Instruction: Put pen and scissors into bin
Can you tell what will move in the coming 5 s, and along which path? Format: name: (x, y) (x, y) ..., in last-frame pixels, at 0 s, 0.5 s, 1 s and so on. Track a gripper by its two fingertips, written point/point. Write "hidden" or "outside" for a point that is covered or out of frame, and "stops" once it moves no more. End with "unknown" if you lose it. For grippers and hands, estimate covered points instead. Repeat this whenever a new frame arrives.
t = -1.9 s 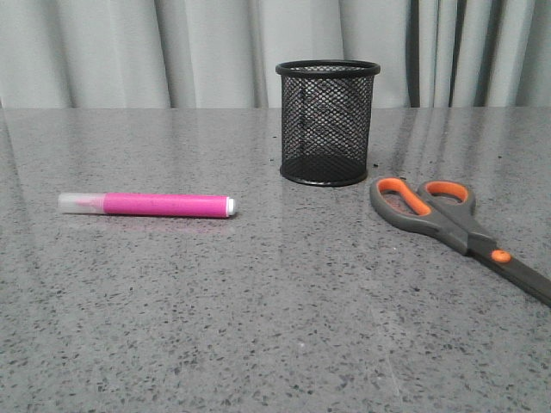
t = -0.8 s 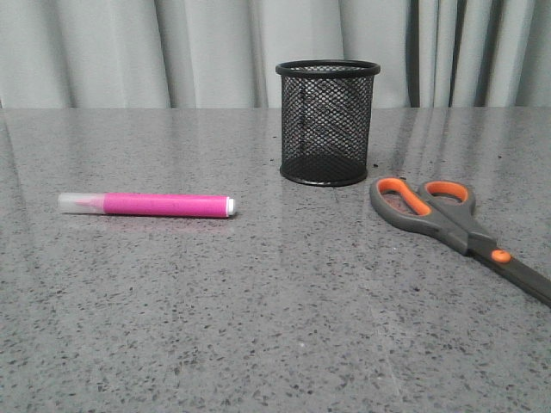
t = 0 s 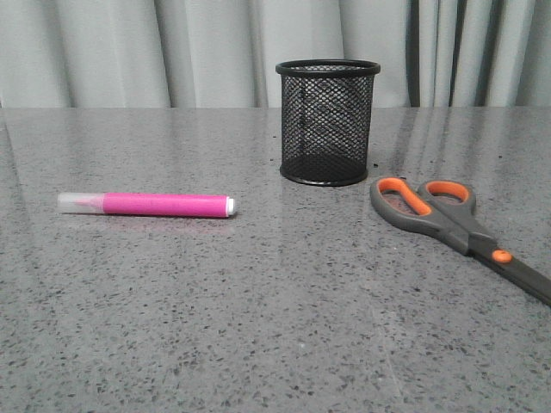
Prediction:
pink marker pen: (146, 205) (146, 205) (146, 205) (146, 205) (146, 205) (148, 189) (159, 111) (170, 32) (253, 7) (333, 27) (333, 61)
robot's left gripper: outside outside outside outside (101, 88)/(92, 110) (162, 179)/(151, 204) (166, 201)/(157, 223) (182, 148)/(180, 152) outside (371, 15)/(378, 15) (367, 15)/(384, 13)

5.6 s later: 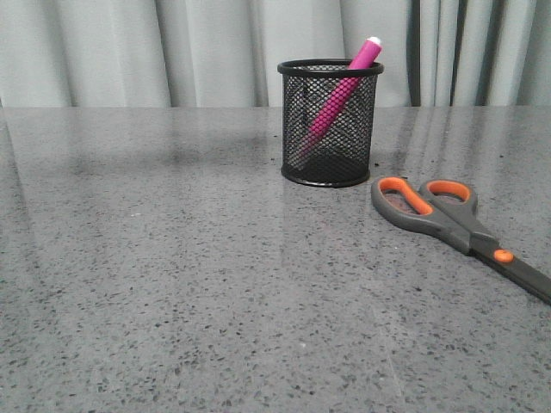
grey and orange scissors: (462, 233) (462, 233) (462, 233) (462, 233) (462, 233) (462, 233) (454, 229) (471, 144) (401, 28) (353, 2) (336, 31)
robot's right gripper: outside outside outside (537, 110)/outside (448, 215)/(511, 202) (413, 230)/(474, 217) (422, 236)/(461, 226) (458, 173)/(483, 168) outside outside outside

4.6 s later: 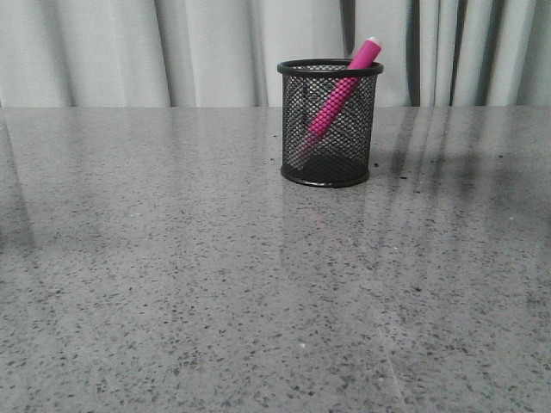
grey and orange scissors: (346, 2) (334, 39) (335, 69) (319, 76) (312, 76) stops
robot's right gripper: outside (315, 6)/(334, 8) (315, 44)/(334, 45) (303, 27)/(338, 30) outside outside stops

